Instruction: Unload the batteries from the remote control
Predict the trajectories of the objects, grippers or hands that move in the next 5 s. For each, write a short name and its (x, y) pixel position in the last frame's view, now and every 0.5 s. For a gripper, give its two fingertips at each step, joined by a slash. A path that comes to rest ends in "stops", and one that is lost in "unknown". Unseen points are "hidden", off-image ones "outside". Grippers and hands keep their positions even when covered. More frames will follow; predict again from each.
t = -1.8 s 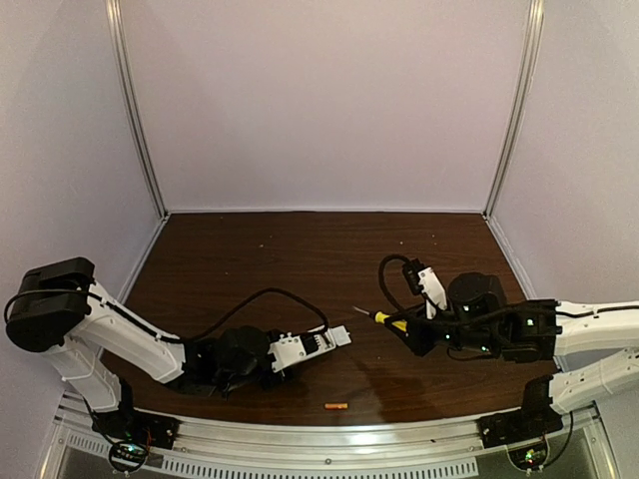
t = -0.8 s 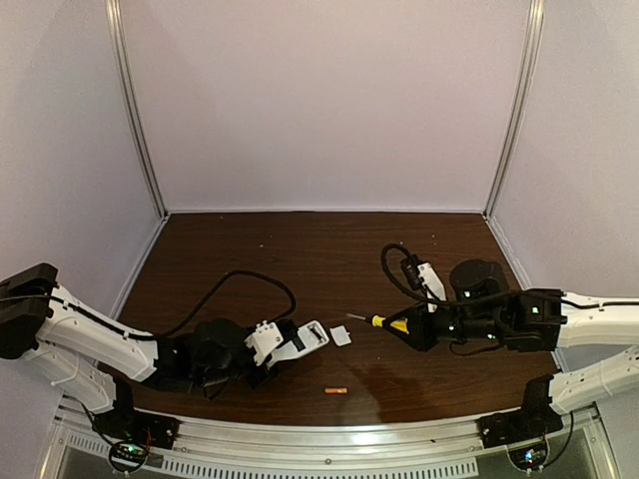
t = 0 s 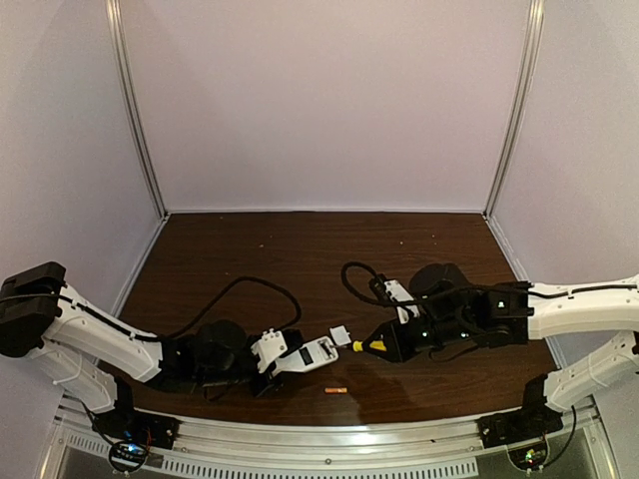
white remote control: (307, 357) (306, 358) (305, 357) (303, 359) (303, 360) (303, 360) (302, 359) (300, 358) (299, 356) (294, 353) (286, 350)
yellow-handled screwdriver: (361, 346) (356, 346) (355, 351) (350, 354) (354, 356) (355, 358) (352, 356) (347, 352) (343, 346) (337, 343) (329, 343)
black battery: (326, 349) (326, 350) (323, 350) (321, 353) (321, 354) (320, 354) (319, 353) (317, 351) (316, 349) (311, 346) (303, 342)
robot's left gripper: (291, 349)/(301, 373) (290, 350)/(300, 373) (288, 350)/(298, 373) (287, 352)/(297, 375) (287, 353)/(297, 376) (287, 354)/(296, 377) (286, 352)/(296, 375) (285, 351)/(295, 374) (285, 348)/(296, 371) (279, 346)/(291, 369) (271, 343)/(283, 365)
robot's right gripper: (364, 347)/(369, 345) (359, 345)/(365, 343) (358, 350)/(364, 348) (351, 353)/(357, 350) (359, 354)/(364, 352) (357, 359)/(361, 357) (354, 357)/(358, 355) (349, 352)/(353, 350) (345, 341)/(350, 339) (340, 343)/(344, 341) (330, 344)/(335, 342)

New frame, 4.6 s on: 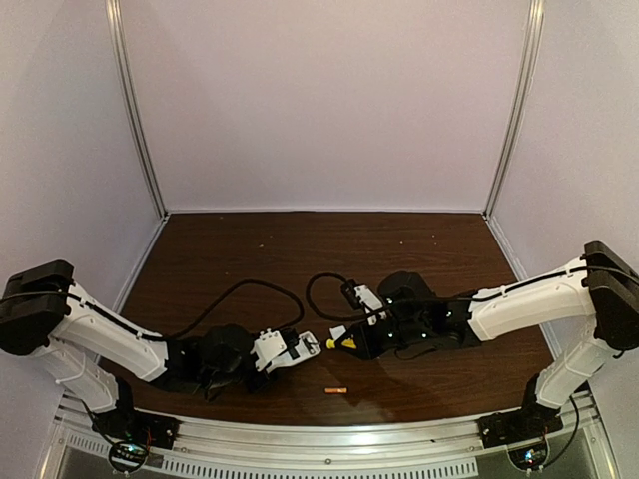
white remote control: (292, 352) (285, 349) (283, 347) (283, 343) stops
yellow-handled screwdriver: (334, 343) (327, 342) (322, 342) (325, 353) (328, 359) (330, 350) (325, 339) (326, 337) (330, 340) (331, 343) (326, 340)
black battery: (309, 345) (301, 341) (298, 338) (299, 334) stops
robot's left gripper: (276, 345)/(288, 367) (270, 342)/(282, 364) (267, 340)/(280, 361) (266, 339)/(279, 360) (266, 332)/(281, 353) stops
robot's right gripper: (337, 344)/(342, 342) (328, 343)/(333, 341) (322, 344)/(327, 342) (322, 349)/(327, 347) (331, 360)/(337, 357) (329, 348)/(335, 345) (322, 332)/(328, 330) (325, 337)/(331, 334) (333, 341)/(339, 338) (333, 344)/(339, 341) (329, 336)/(335, 334)

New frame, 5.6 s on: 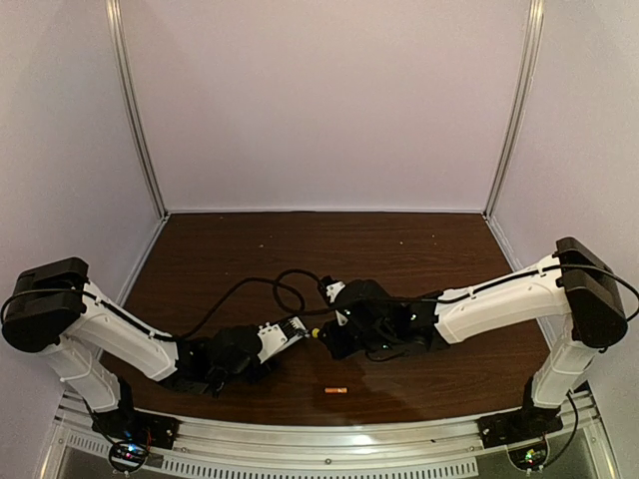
white remote control: (282, 340) (282, 340) (281, 339) (280, 330) (256, 310) (235, 305) (231, 307) (235, 305) (240, 298) (240, 300) (236, 304)
yellow-handled screwdriver: (319, 334) (318, 341) (323, 340) (342, 329) (376, 311) (394, 301) (395, 297) hidden (402, 302) stops
black battery: (301, 333) (298, 345) (324, 360) (329, 356) stops
robot's left gripper: (265, 331)/(279, 352) (265, 332)/(279, 353) (266, 333)/(279, 353) (261, 323)/(278, 342) (237, 310)/(257, 323) (216, 308)/(238, 315) (213, 311)/(234, 318) (221, 307)/(241, 313) (227, 300)/(247, 304) (227, 301)/(247, 305) (224, 305)/(244, 310)
robot's right gripper: (321, 334)/(327, 332) (319, 343)/(324, 340) (321, 344)/(327, 341) (343, 330)/(349, 327) (378, 314)/(385, 312) (394, 304)/(401, 302) (398, 300)/(404, 298) (402, 303)/(408, 302) (401, 301)/(408, 300) (396, 308)/(409, 307) (394, 306)/(413, 304)

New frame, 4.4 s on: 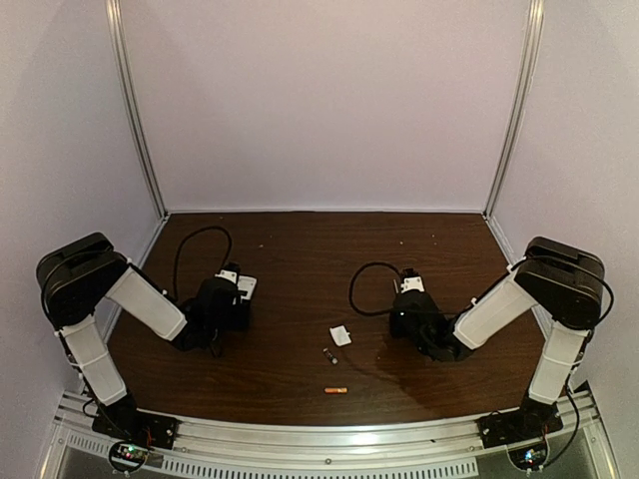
robot's left gripper: (227, 300)/(247, 305) (224, 304)/(244, 309) (218, 303)/(250, 312) (211, 286)/(247, 293) (181, 252)/(220, 258) (127, 248)/(164, 246) (126, 262)/(160, 260) (136, 258)/(169, 258) stops
robot's right gripper: (396, 307)/(408, 306) (394, 306)/(413, 304) (394, 298)/(417, 297) (391, 288)/(429, 285) (407, 253)/(449, 250) (457, 228)/(498, 234) (483, 246)/(519, 252) stops

